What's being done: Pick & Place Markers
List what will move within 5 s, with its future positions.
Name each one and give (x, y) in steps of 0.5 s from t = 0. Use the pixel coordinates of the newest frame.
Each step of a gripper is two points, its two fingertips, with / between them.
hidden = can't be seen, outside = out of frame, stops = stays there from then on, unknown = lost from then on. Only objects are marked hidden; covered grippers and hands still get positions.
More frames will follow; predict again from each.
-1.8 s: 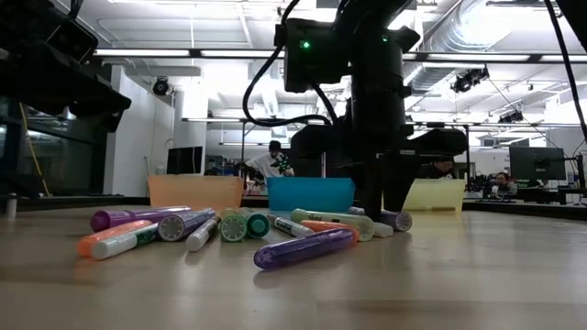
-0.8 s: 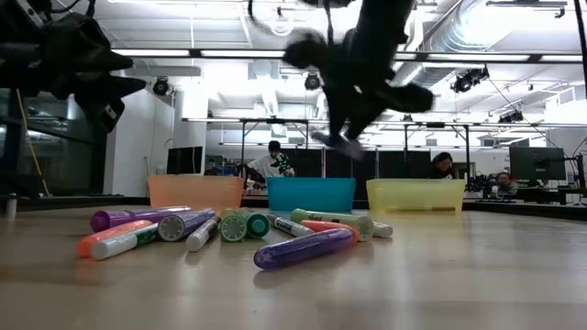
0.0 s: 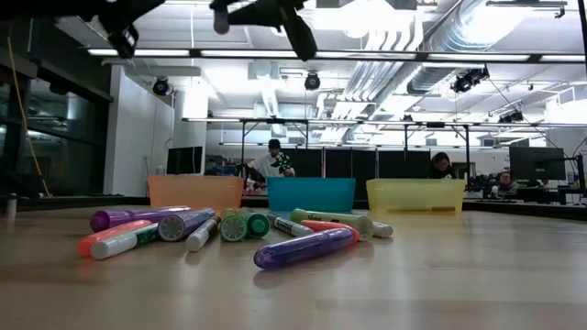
purple marker: (221, 13) (220, 7) (218, 2) (217, 2) (218, 2) (215, 12) (204, 53) (192, 120) (188, 151) (185, 163) hidden
robot's left gripper: outside outside outside outside outside outside (221, 51)/(222, 48) (212, 124)/(213, 123) (207, 154)/(206, 154) (207, 177)/(206, 178) (210, 181)/(207, 183)
robot's right gripper: (210, 7)/(215, 15) outside outside outside outside outside (340, 47)/(349, 52) (360, 91)/(369, 96) (369, 111)/(379, 116) (363, 108)/(374, 113) (364, 108)/(374, 114)

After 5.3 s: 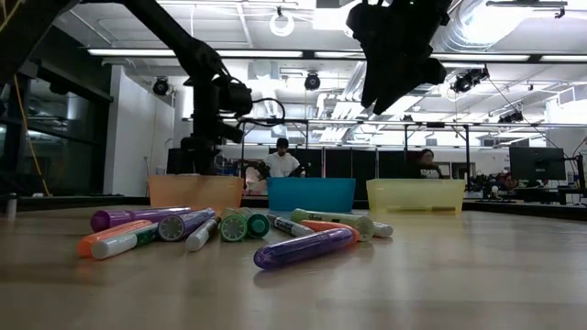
robot's left gripper: (208, 178)/(206, 179) (223, 148)/(223, 148) (224, 71)/(224, 69) (168, 52)/(168, 50) (139, 77)/(137, 74) (149, 150)/(150, 146) (142, 182)/(160, 161) (151, 179)/(176, 162) (143, 189)/(172, 180) (149, 215)/(181, 210) (132, 229)/(162, 230)

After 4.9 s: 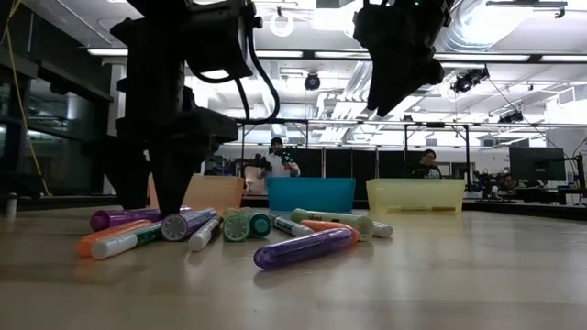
magenta marker: (139, 217) (130, 217) (123, 217) (123, 214) (128, 198) (133, 182) (162, 120) (196, 47) (221, 6) (230, 21) (219, 68)
robot's left gripper: (131, 229)/(162, 229) (134, 231)/(147, 231) (135, 231)/(144, 232) (136, 231)/(144, 232) (139, 229)/(147, 229) (158, 195)/(164, 194) (197, 98)/(202, 93) outside outside (242, 15)/(245, 8) (228, 68)/(230, 64)

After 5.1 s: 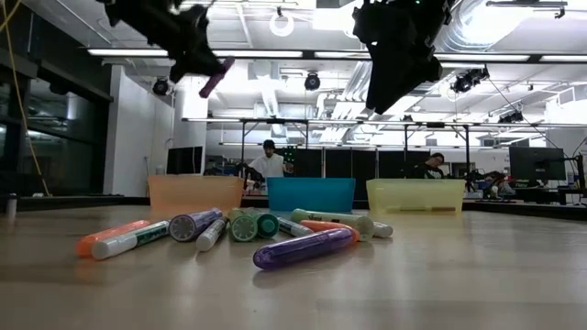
magenta marker: (216, 78) (205, 131) (192, 161) hidden hidden hidden hidden hidden hidden hidden hidden
robot's left gripper: (224, 78)/(226, 74) (214, 133)/(215, 131) (202, 160)/(202, 161) (205, 175)/(204, 177) (205, 173)/(203, 176) (202, 160)/(203, 162) (200, 133)/(204, 130) (184, 120)/(188, 115) (147, 131)/(153, 126) (109, 125)/(124, 116) (118, 171)/(139, 161)
robot's right gripper: (368, 109)/(376, 113) (367, 109)/(375, 112) (364, 109)/(373, 112) (363, 108)/(373, 111) (363, 108)/(373, 112) (363, 108)/(374, 112) (384, 118)/(395, 120) (398, 122)/(408, 123) (399, 120)/(408, 121) (403, 116)/(410, 117) (402, 114)/(410, 116)

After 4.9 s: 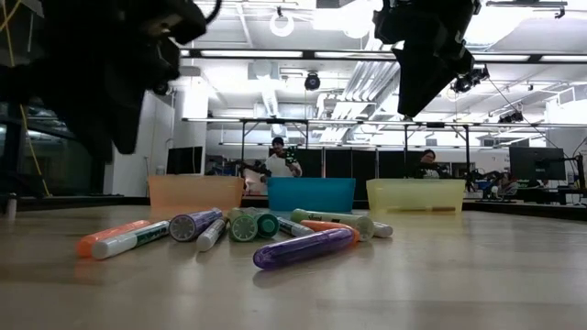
orange highlighter: (112, 237) (112, 237) (112, 237) (95, 237) (73, 236) stops
white and green Expo marker: (130, 240) (130, 240) (130, 240) (134, 240) (147, 239) (147, 239) (148, 239) (148, 239) (148, 239) (151, 239) (156, 239)
robot's left gripper: (109, 161)/(129, 152) (103, 217)/(124, 210) (114, 220)/(139, 212) (113, 224)/(139, 216) (83, 261)/(108, 258) (60, 266)/(72, 266) (30, 259)/(42, 259) (11, 272)/(19, 277) (37, 274)/(37, 285) (46, 274)/(46, 284) (47, 275)/(48, 284)
robot's right gripper: (402, 115)/(410, 116) (402, 111)/(411, 114) (405, 111)/(411, 114) (404, 111)/(409, 114) (404, 111)/(409, 113) (412, 106)/(415, 109) (422, 97)/(425, 102) (429, 90)/(432, 96) (435, 86)/(437, 93) stops

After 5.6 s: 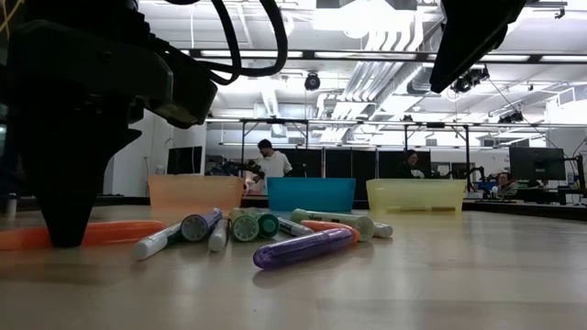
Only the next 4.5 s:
orange highlighter: (75, 235) (137, 209) (199, 183) (287, 132) (291, 136) (289, 148) (304, 156) (312, 159) hidden hidden
robot's left gripper: (60, 275)/(60, 277) (98, 231)/(100, 233) (194, 187)/(197, 187) (289, 133)/(291, 132) (283, 141)/(284, 141) (285, 156)/(285, 156) (307, 156)/(307, 156) (306, 162)/(307, 163) (305, 161)/(306, 163) (309, 131)/(312, 129)
robot's right gripper: (433, 86)/(434, 92) (486, 98)/(482, 98) (514, 106)/(509, 103) (528, 121)/(525, 127) (464, 125)/(471, 133) (424, 122)/(436, 131) (412, 118)/(425, 127) stops

